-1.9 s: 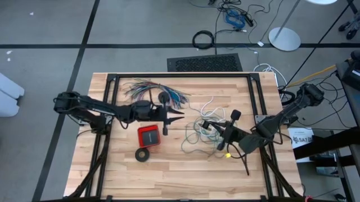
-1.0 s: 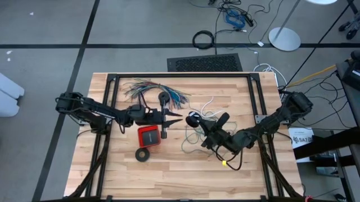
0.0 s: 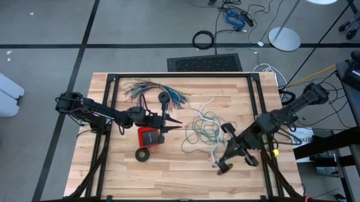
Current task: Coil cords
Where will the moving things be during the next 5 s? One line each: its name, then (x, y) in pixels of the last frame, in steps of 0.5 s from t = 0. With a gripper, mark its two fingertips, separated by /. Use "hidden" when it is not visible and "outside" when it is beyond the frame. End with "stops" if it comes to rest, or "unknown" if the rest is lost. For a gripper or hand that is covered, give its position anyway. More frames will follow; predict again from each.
black spool: (224, 168) (228, 172) (233, 177) (229, 178) (221, 174) (214, 162) (207, 148) (206, 137) (208, 133) stops
robot's left gripper: (183, 123)/(182, 127) (182, 125)/(182, 129) (182, 129)/(182, 132) (194, 137)/(193, 141) (202, 133)/(201, 137) (206, 139)/(206, 142) (204, 133)/(204, 136) (203, 133)/(203, 136) (197, 115)/(197, 119) (202, 123)/(202, 127) (203, 125)/(203, 129)
robot's right gripper: (223, 159)/(223, 159) (232, 169)/(232, 169) (235, 172)/(235, 172) (225, 173)/(225, 173) (222, 171)/(222, 171) (213, 157)/(213, 157) (209, 144)/(209, 144) (207, 137)/(207, 137) (209, 127)/(209, 127) stops

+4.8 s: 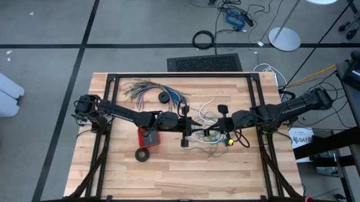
black spool: (206, 132) (207, 131) (206, 130) (202, 130) (202, 130) (202, 121) (202, 109) (201, 102) (200, 95) stops
white cord: (209, 125) (209, 125) (208, 125) (207, 125) (207, 125) (209, 124) (211, 122) (209, 118) (206, 114) stops
robot's left gripper: (203, 126)/(203, 129) (203, 123)/(203, 127) (203, 126)/(203, 130) (202, 124)/(202, 127) (202, 125)/(202, 126) (202, 120)/(202, 120) (201, 105)/(201, 105) (200, 98)/(200, 98) (197, 92)/(197, 92) stops
robot's right gripper: (209, 128)/(209, 128) (209, 128)/(209, 128) (208, 126)/(208, 126) (204, 128)/(204, 128) (204, 127)/(204, 127) (205, 122)/(205, 122) (213, 115)/(213, 112) (202, 123)/(202, 121) (200, 114)/(200, 112) (197, 113)/(199, 109) (196, 112)/(198, 108)

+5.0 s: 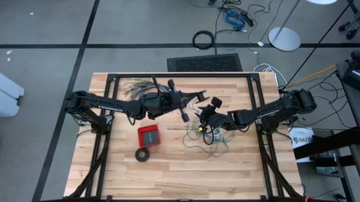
white cord: (206, 114) (205, 114) (204, 113) (204, 111) (205, 109) (204, 108) (203, 107) stops
robot's right gripper: (196, 112)/(198, 108) (195, 112)/(195, 112) (190, 115)/(190, 115) (193, 115)/(193, 115) (210, 101)/(210, 101) (212, 98)/(212, 98) (200, 102)/(200, 102) (201, 106)/(201, 106) (204, 109)/(205, 109) (201, 111)/(201, 110) (192, 108)/(192, 108)

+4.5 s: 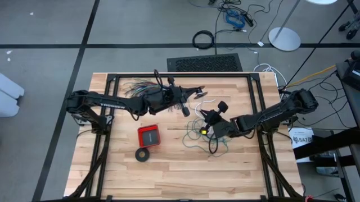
black spool: (200, 92) (199, 94) (198, 96) (198, 98) (196, 98) (196, 101) (200, 101) (201, 96) stops
robot's left gripper: (197, 87)/(197, 87) (200, 91)/(200, 91) (199, 93)/(199, 93) (196, 94)/(196, 94) (195, 94)/(195, 94) (196, 98)/(196, 98) (199, 98)/(199, 98) (201, 90)/(201, 90) stops
robot's right gripper: (201, 111)/(201, 110) (192, 108)/(192, 108) (192, 108)/(192, 108) (190, 111)/(190, 111) (203, 108)/(203, 108) (212, 102)/(212, 102) (201, 103)/(201, 103) (200, 101)/(201, 101) (199, 105)/(199, 104) (198, 107)/(198, 107) (194, 103)/(194, 103)

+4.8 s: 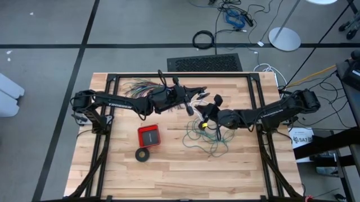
black spool: (201, 93) (201, 96) (200, 99) (199, 102) (196, 105) (195, 108) (193, 111) (192, 112) (191, 112) stops
robot's left gripper: (201, 87)/(201, 87) (203, 93)/(203, 93) (202, 96)/(202, 96) (200, 97)/(200, 97) (198, 103)/(198, 103) (197, 107)/(197, 107) (196, 109)/(196, 109) (196, 110)/(196, 110) (195, 108)/(195, 108) (192, 106)/(192, 106) (191, 106)/(191, 106)
robot's right gripper: (195, 106)/(195, 106) (193, 104)/(193, 104) (193, 107)/(193, 107) (192, 111)/(192, 110) (194, 114)/(194, 113) (202, 114)/(202, 114) (203, 116)/(203, 116) (205, 116)/(205, 115) (207, 118)/(207, 116) stops

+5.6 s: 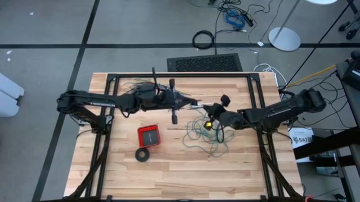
black spool: (195, 104) (204, 98) (204, 98) (201, 101) (200, 100) (197, 104) (198, 107) (199, 108) (202, 105) (201, 103) (201, 100)
robot's left gripper: (195, 100)/(195, 100) (203, 94)/(203, 94) (204, 93)/(204, 93) (203, 97)/(203, 97) (200, 97)/(200, 97) (198, 101)/(198, 101) (200, 109)/(200, 109) (201, 109)/(201, 109) (202, 104)/(202, 104) (201, 97)/(201, 97) (201, 97)/(201, 97)
robot's right gripper: (203, 106)/(203, 106) (195, 106)/(195, 106) (197, 104)/(197, 104) (197, 106)/(197, 106) (194, 111)/(194, 111) (200, 110)/(200, 110) (207, 109)/(207, 109) (208, 105)/(209, 104) (208, 105)/(209, 103) (210, 105)/(211, 104) (211, 107)/(213, 106)

